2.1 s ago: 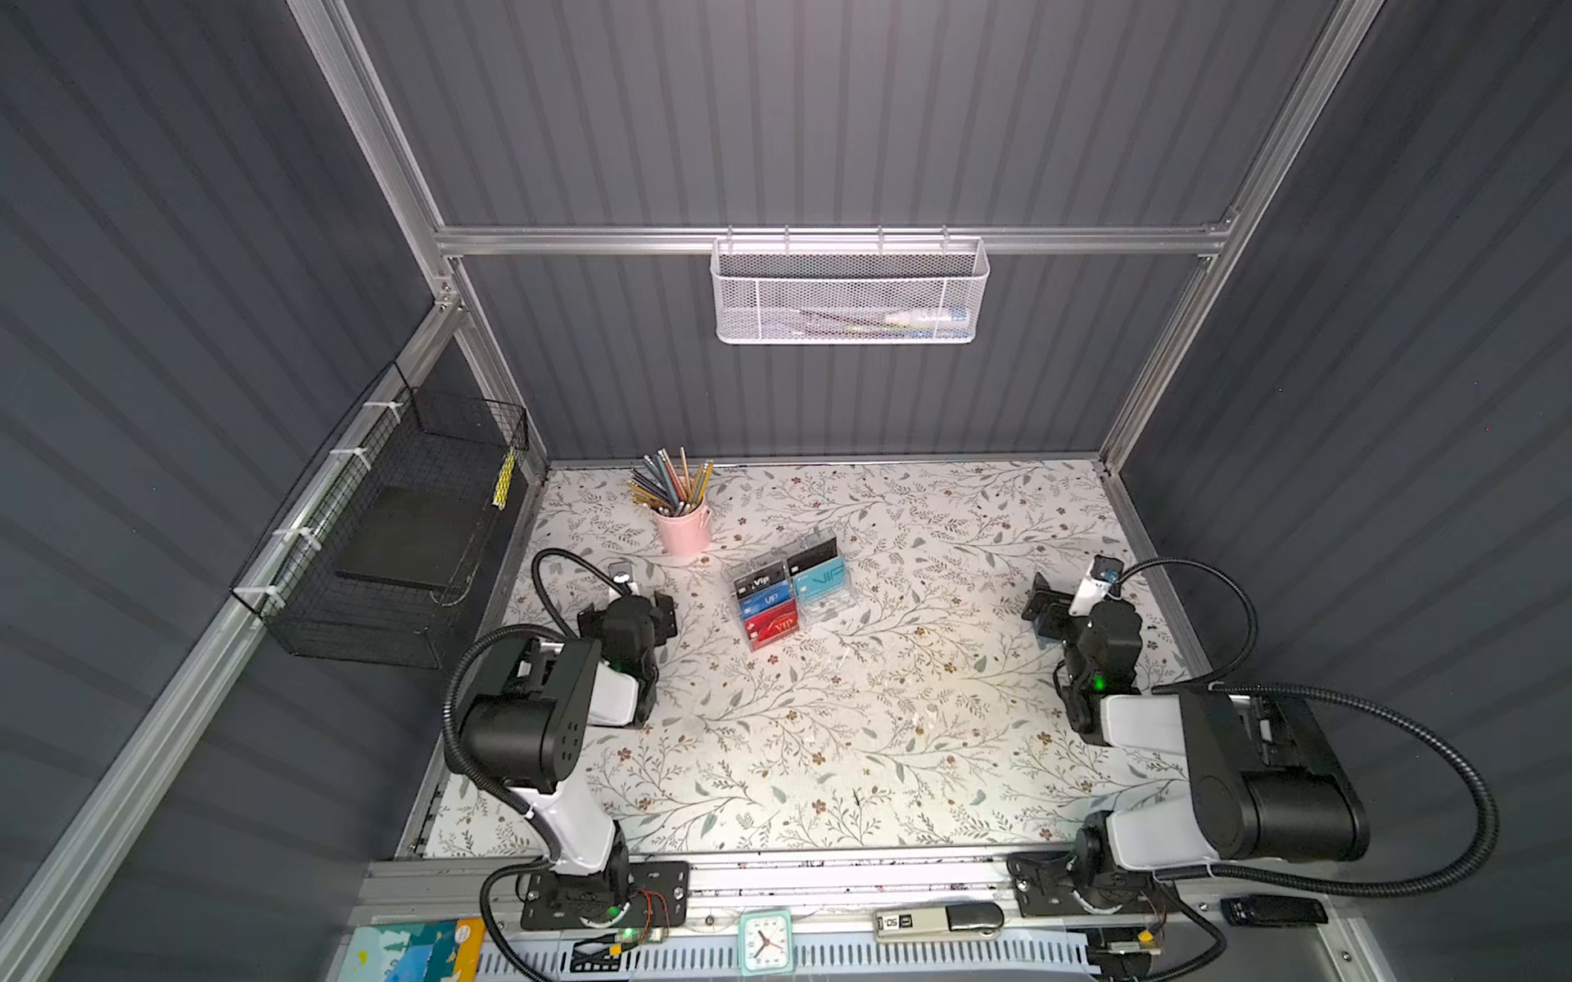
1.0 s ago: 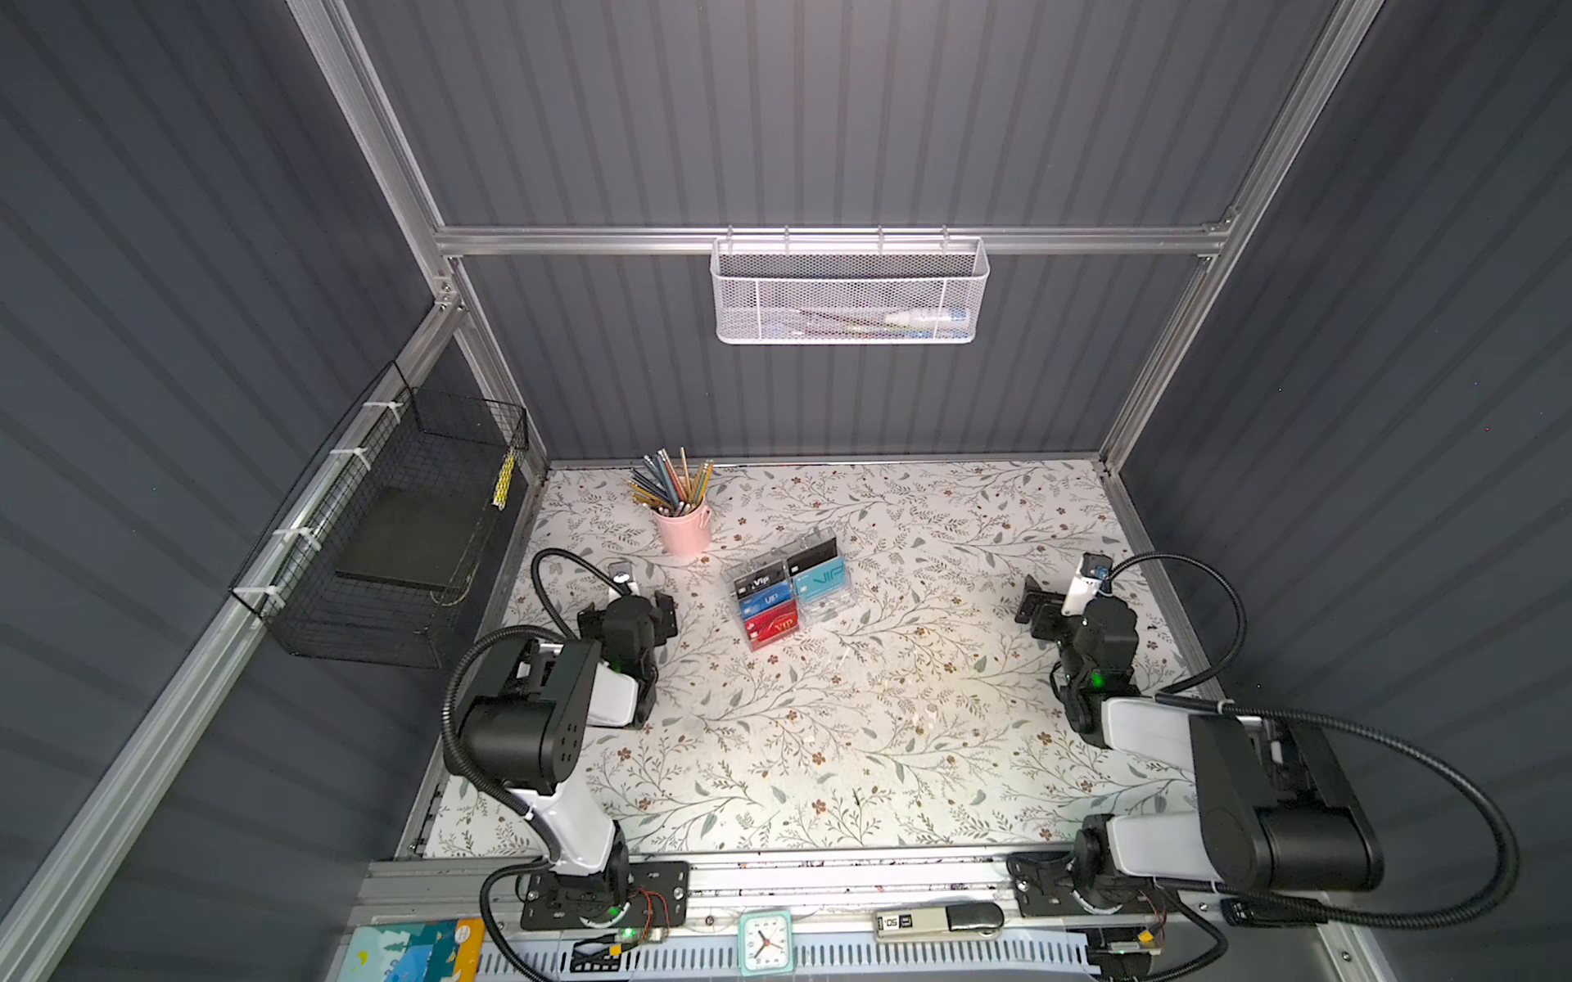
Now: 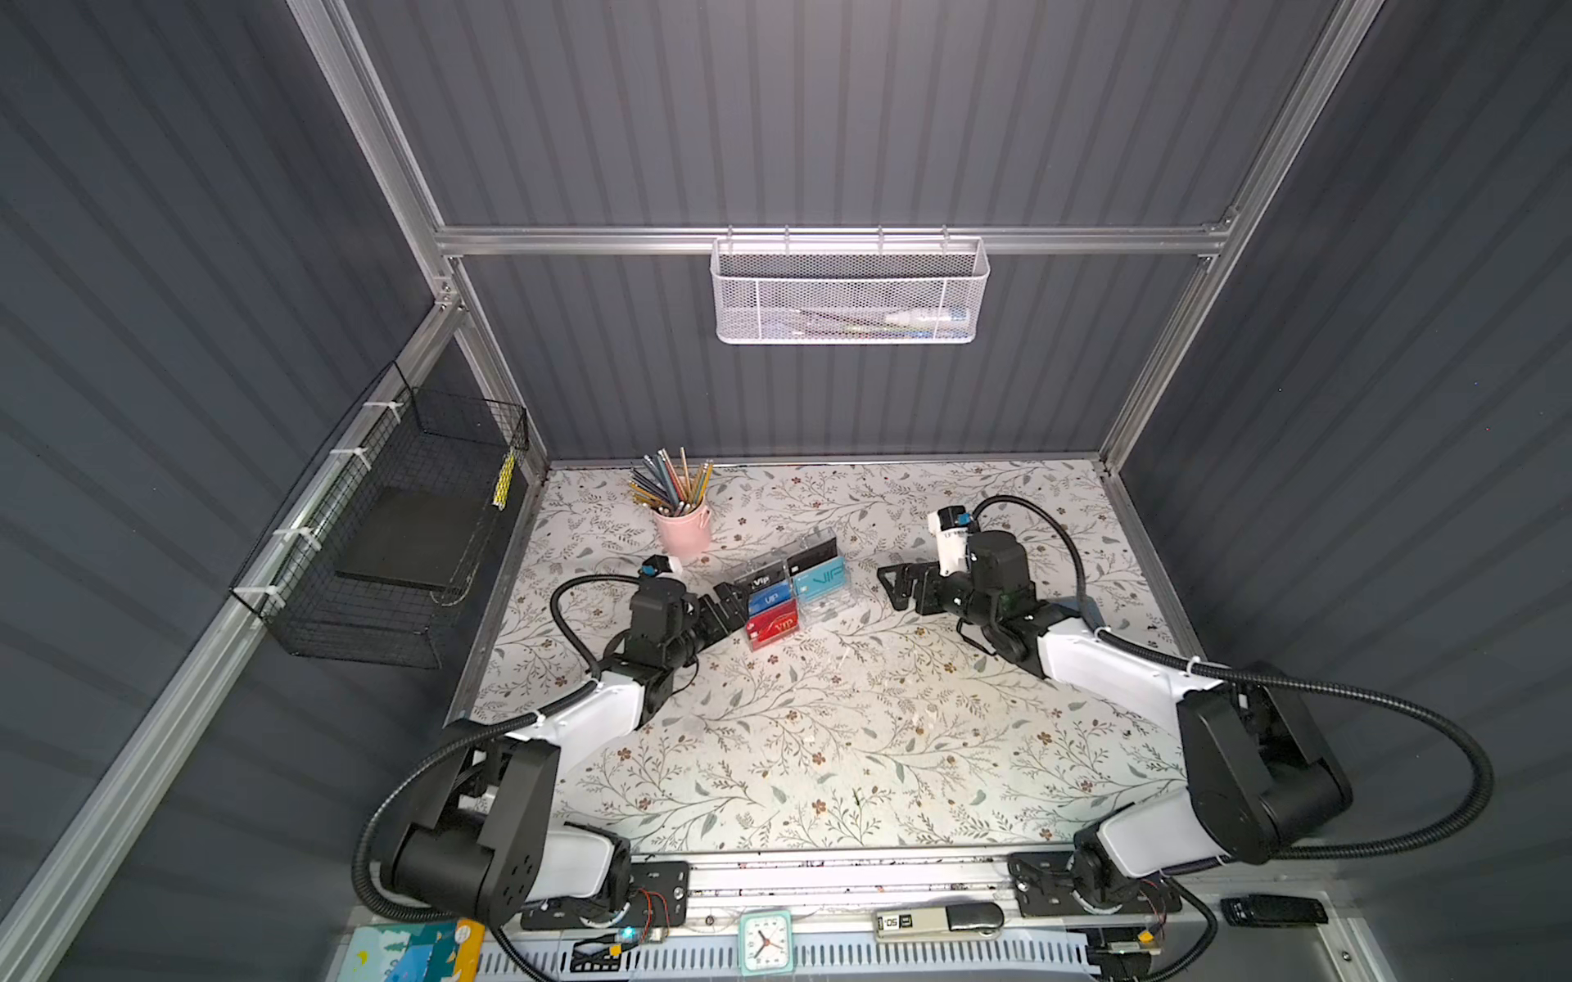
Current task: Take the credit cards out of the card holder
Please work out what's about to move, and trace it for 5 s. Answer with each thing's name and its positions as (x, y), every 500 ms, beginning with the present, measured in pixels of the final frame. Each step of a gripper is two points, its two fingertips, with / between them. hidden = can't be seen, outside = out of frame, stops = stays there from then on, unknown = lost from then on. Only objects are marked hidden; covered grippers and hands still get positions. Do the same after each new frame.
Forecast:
clear card organizer with cards: (789, 589) (789, 589) (811, 579) stops
robot's left gripper: (701, 616)/(744, 591) (728, 601)/(765, 575) (748, 566)/(785, 541) (770, 540)/(807, 517) (747, 552)/(793, 535) (744, 565)/(797, 555) (727, 573)/(783, 565) (712, 575)/(769, 567) (710, 574)/(771, 569) (818, 537)/(877, 560) (926, 548)/(975, 588)
robot's right gripper: (880, 571)/(927, 567) (853, 583)/(896, 579) (845, 580)/(887, 577) (852, 575)/(896, 574) (860, 580)/(904, 581) (849, 583)/(892, 586) (838, 589)/(880, 590) (845, 581)/(890, 582) (906, 571)/(961, 575) (1012, 571)/(1073, 594) (1064, 590)/(1119, 627)

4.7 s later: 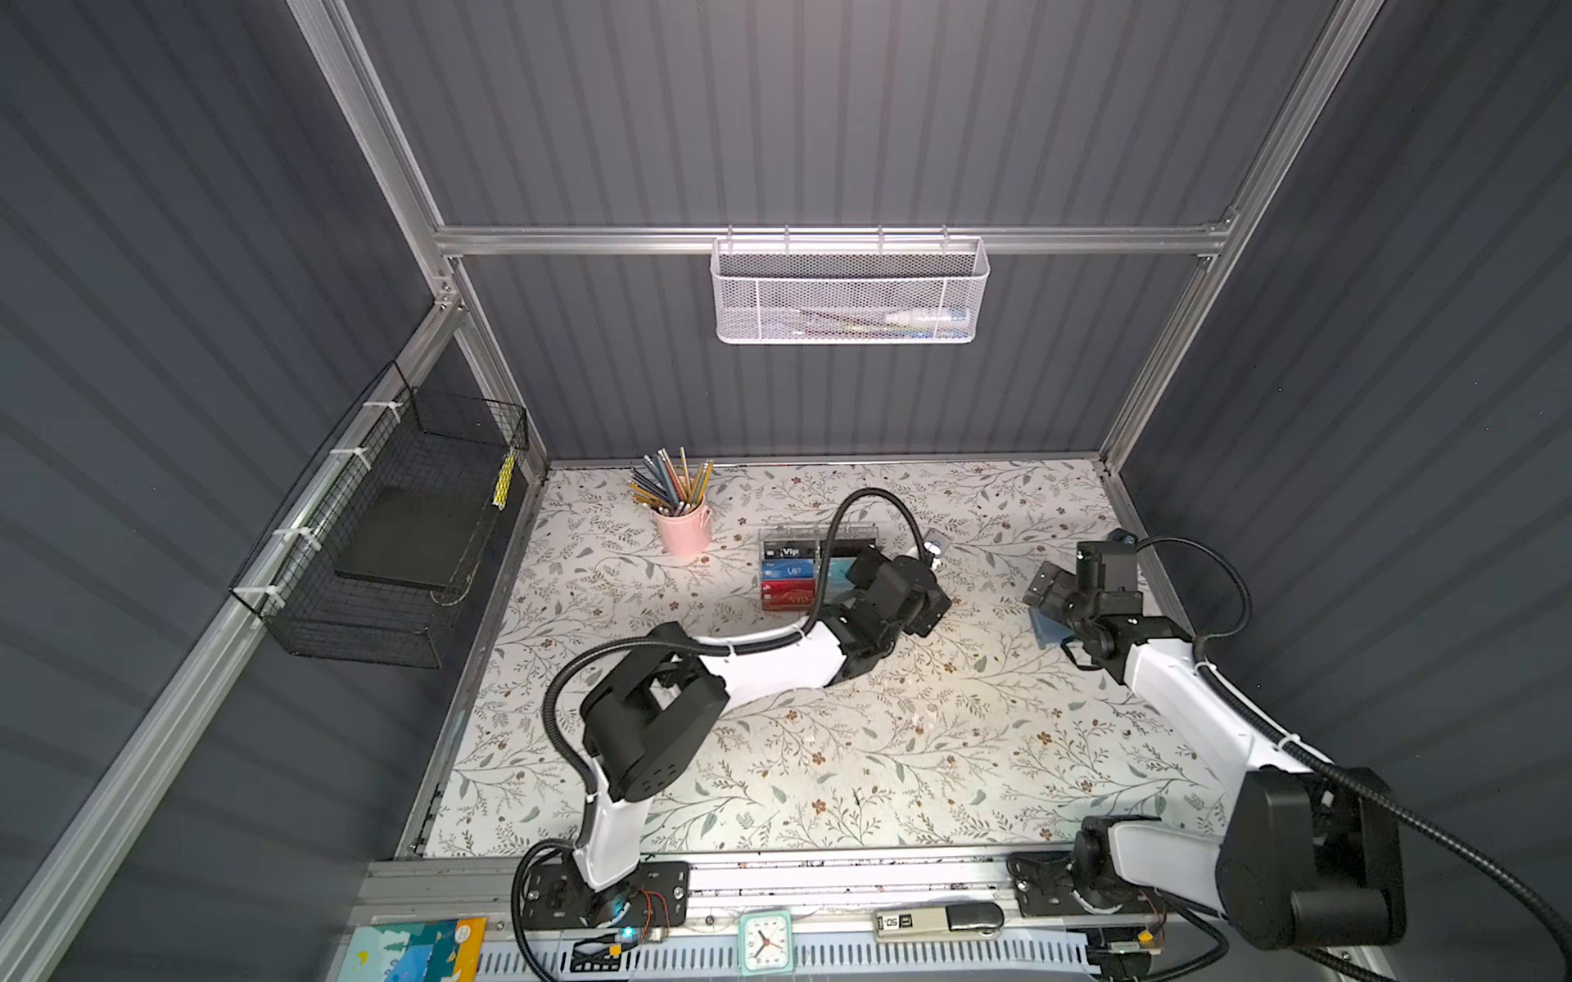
blue card holder wallet: (1064, 621) (1064, 621) (1064, 621) (1038, 619) (1009, 621) (997, 621) (991, 622) (988, 623) (975, 633) (960, 636) (958, 636)
robot's left gripper: (882, 549)/(934, 585) (936, 545)/(986, 585) (939, 550)/(989, 590) (930, 553)/(982, 590) (902, 563)/(954, 595) (895, 562)/(949, 592) (889, 568)/(943, 599) (885, 571)/(939, 602) (875, 573)/(931, 601) (857, 594)/(915, 620) (862, 597)/(918, 620)
robot's right gripper: (1042, 580)/(1102, 610) (1077, 580)/(1128, 619) (1057, 577)/(1105, 615) (1025, 573)/(1069, 608) (990, 589)/(1036, 619) (987, 581)/(1040, 605) (982, 561)/(1034, 582) (962, 582)/(1014, 601) (943, 609)/(995, 625) stops

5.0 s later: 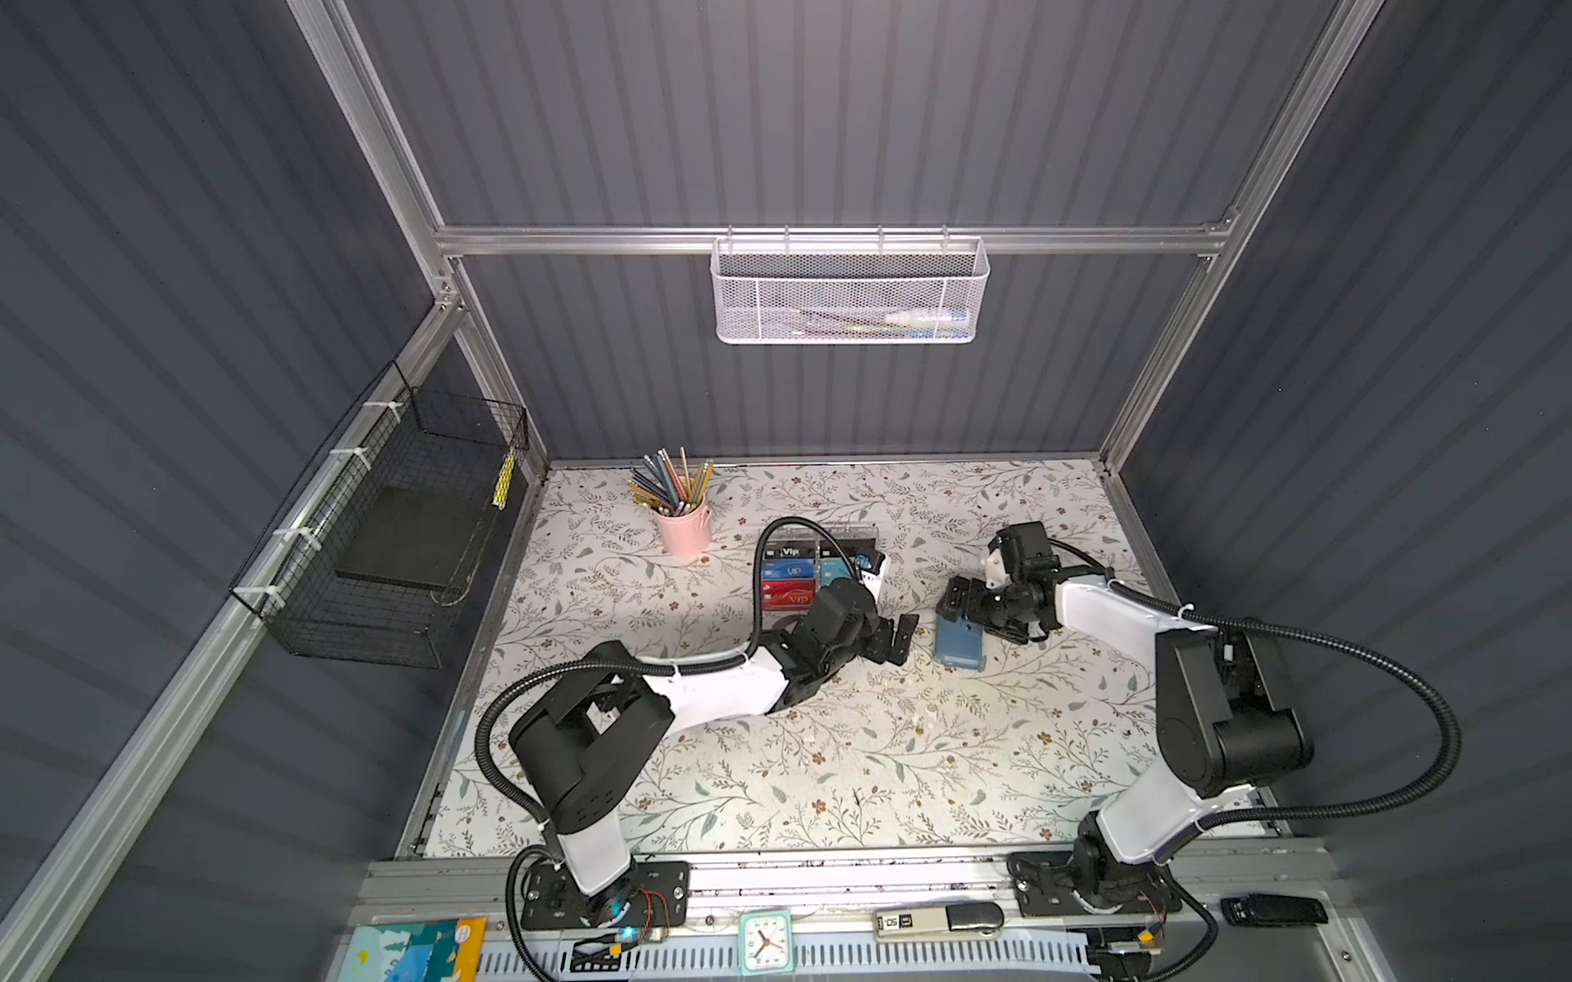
blue card holder wallet: (958, 636) (955, 631) (949, 624) (942, 620) (936, 607) (921, 578) (911, 574) (901, 570) stops
robot's left gripper: (861, 597)/(917, 619) (866, 599)/(921, 620) (865, 599)/(920, 618) (858, 602)/(912, 618) (857, 593)/(910, 606) (855, 585)/(900, 592) (872, 578)/(909, 585) (877, 587)/(907, 590) (884, 587)/(902, 588) (885, 585)/(897, 585) (878, 595)/(889, 595)
robot's right gripper: (938, 609)/(986, 626) (939, 621)/(978, 635) (940, 616)/(964, 625) (942, 611)/(955, 617) (945, 612)/(958, 617) (915, 568)/(926, 573) (902, 566)/(913, 570) (898, 559)/(909, 564) (896, 557)/(906, 561) (891, 554)/(907, 560) (904, 559)/(921, 567)

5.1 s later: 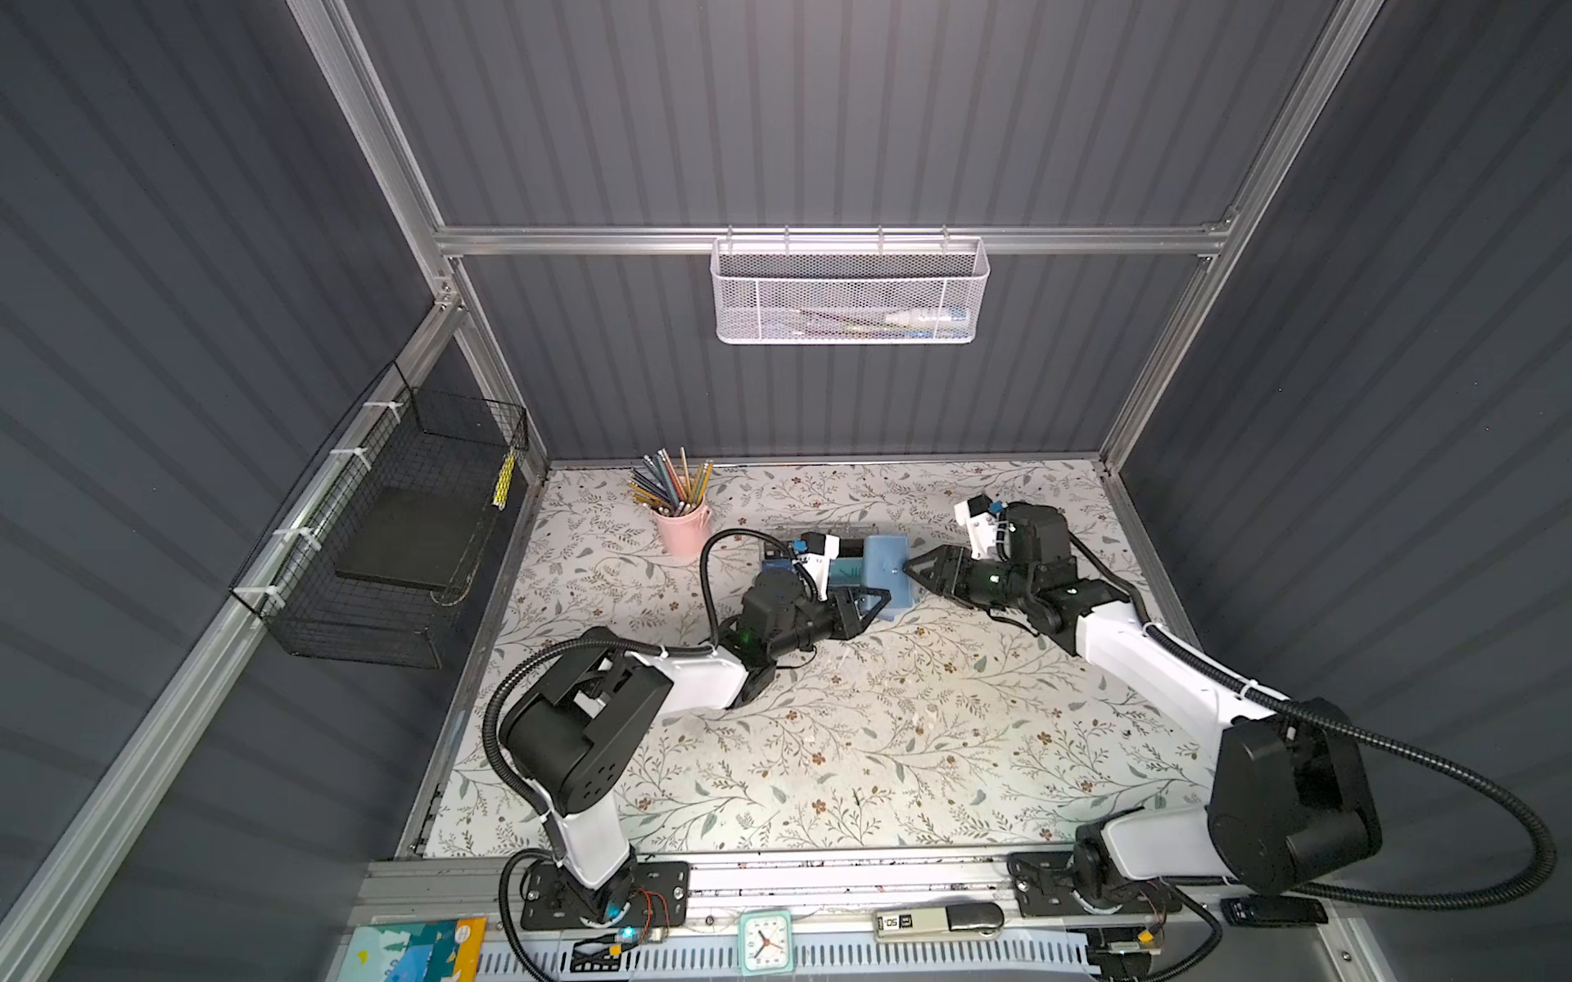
blue card holder wallet: (889, 574) (886, 571) (884, 568) (884, 567) (884, 567) (879, 584) (881, 612) (879, 643) (875, 657) stops
robot's left gripper: (878, 595)/(889, 595) (876, 594)/(887, 593) (876, 591)/(887, 590) (877, 588)/(887, 588) (875, 588)/(887, 588) (863, 594)/(882, 592) (866, 627)/(890, 627) (862, 660)/(887, 661) (846, 674)/(874, 676) (825, 648)/(880, 654) (816, 650)/(873, 655)
robot's right gripper: (904, 566)/(921, 575) (910, 589)/(929, 599) (905, 581)/(917, 589) (900, 580)/(905, 585) (903, 581)/(904, 582) (900, 601)/(902, 602) (904, 621)/(905, 622) (898, 663)/(899, 664) (900, 663)/(902, 664) (900, 658)/(902, 658) (892, 645)/(906, 648)

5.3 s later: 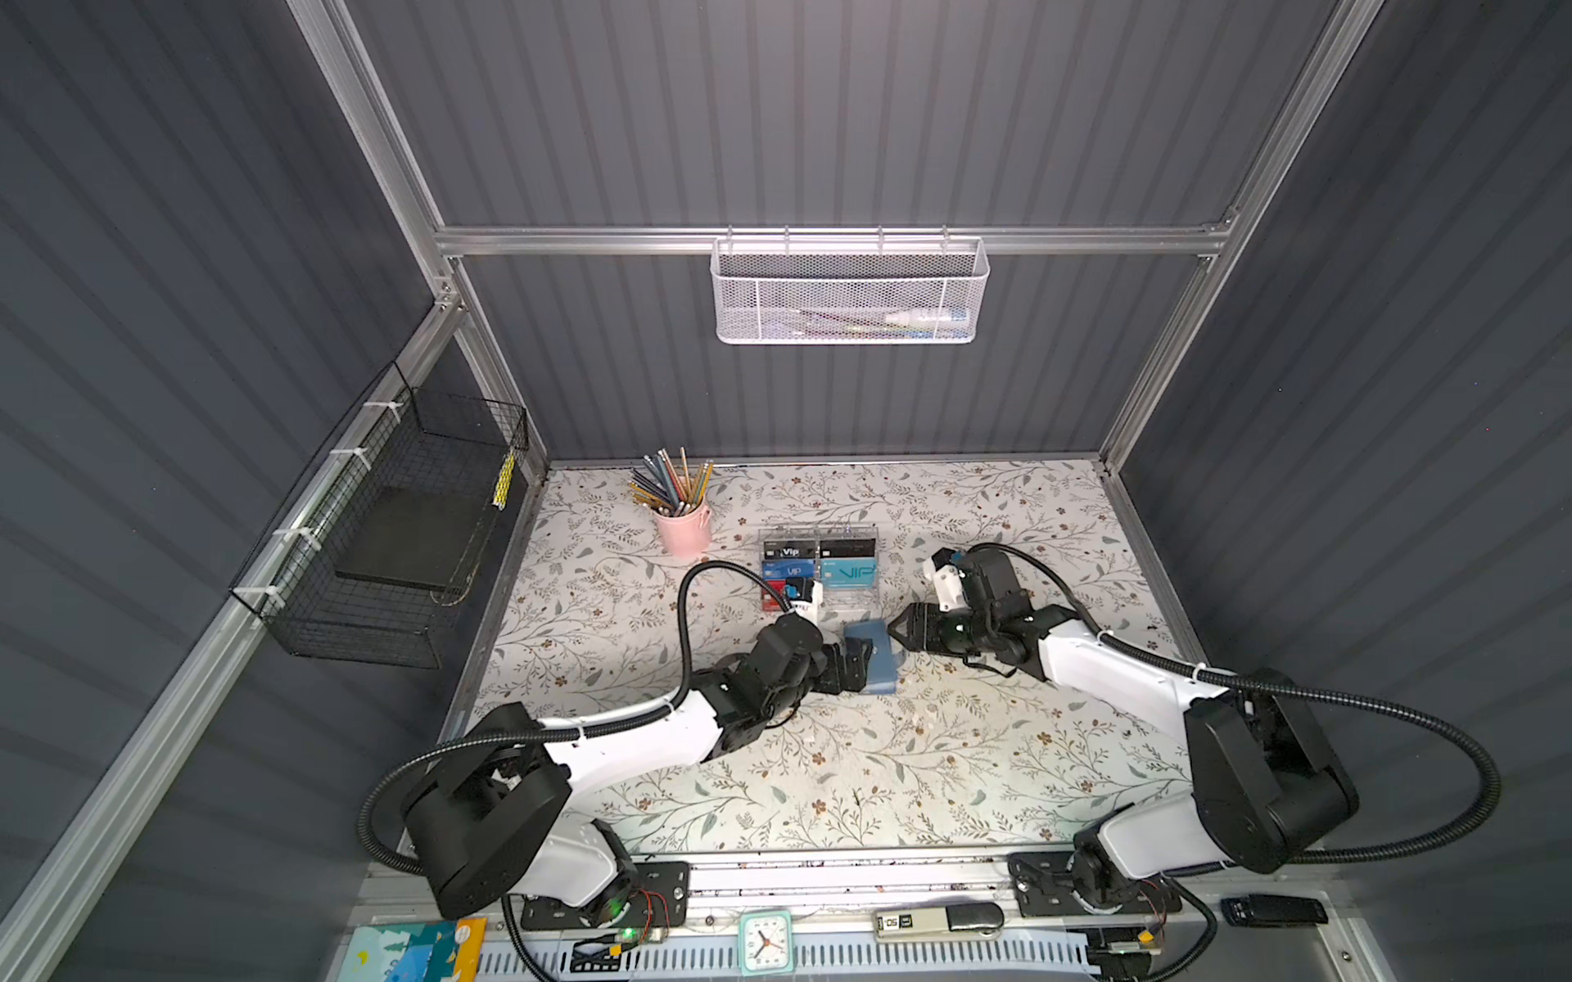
blue card holder wallet: (869, 655) (869, 658) (868, 659) (863, 661) (859, 664) (855, 666) (849, 667) (843, 667) (834, 668) (824, 670) (815, 671)
robot's left gripper: (814, 640)/(871, 645) (774, 644)/(828, 642) (775, 654)/(827, 651) (774, 659)/(826, 656) (770, 656)/(821, 653) (761, 663)/(812, 661) (750, 670)/(800, 666) (743, 675)/(792, 671) (737, 678)/(786, 673) (733, 680)/(782, 674) (741, 660)/(791, 652)
robot's right gripper: (889, 629)/(916, 634) (853, 621)/(900, 628) (840, 634)/(886, 640) (833, 638)/(879, 643) (825, 640)/(870, 645) (807, 649)/(852, 654) (784, 650)/(824, 662) (775, 652)/(813, 663) (769, 662)/(806, 672) (769, 675)/(808, 685) (771, 688)/(812, 695)

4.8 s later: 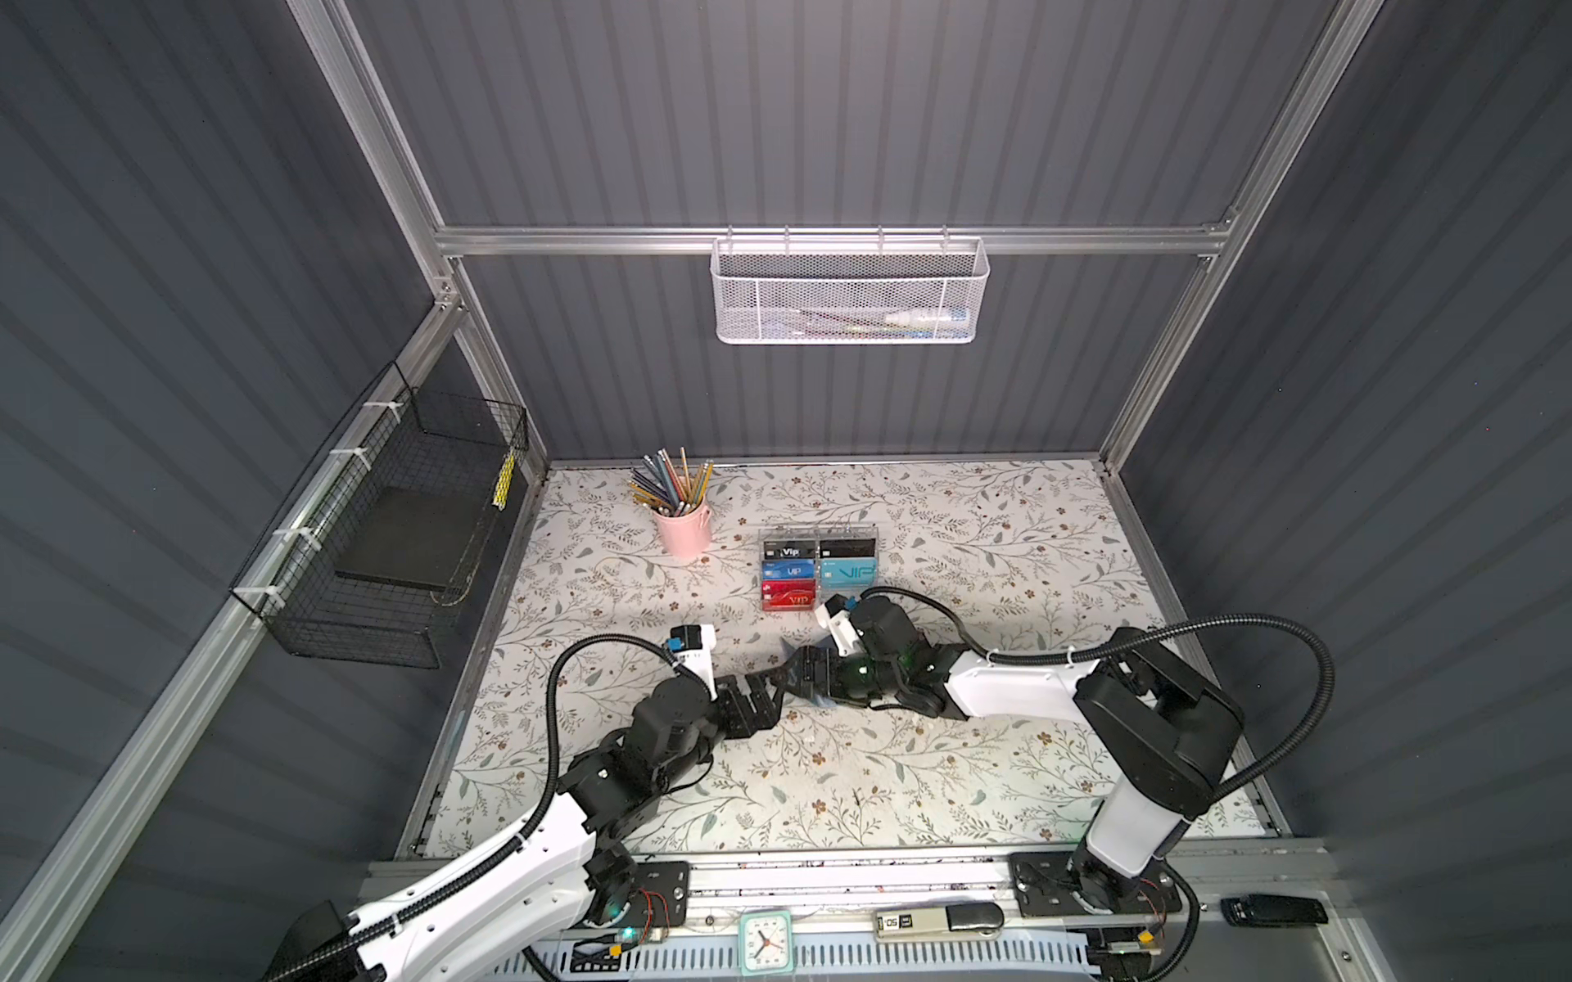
robot's left gripper: (736, 679)/(786, 671) (742, 644)/(793, 633) (760, 633)/(807, 614) (777, 633)/(816, 606) (771, 647)/(803, 613) (776, 649)/(806, 614) (775, 665)/(804, 629) (779, 662)/(806, 627) (764, 647)/(797, 616) stops
robot's right gripper: (771, 680)/(812, 689) (768, 697)/(811, 700) (768, 699)/(812, 701) (768, 698)/(812, 699) (768, 698)/(811, 699) (773, 700)/(817, 700) (801, 689)/(847, 689) (823, 676)/(872, 675) (839, 648)/(891, 645) (831, 663)/(883, 659) (815, 681)/(868, 676)

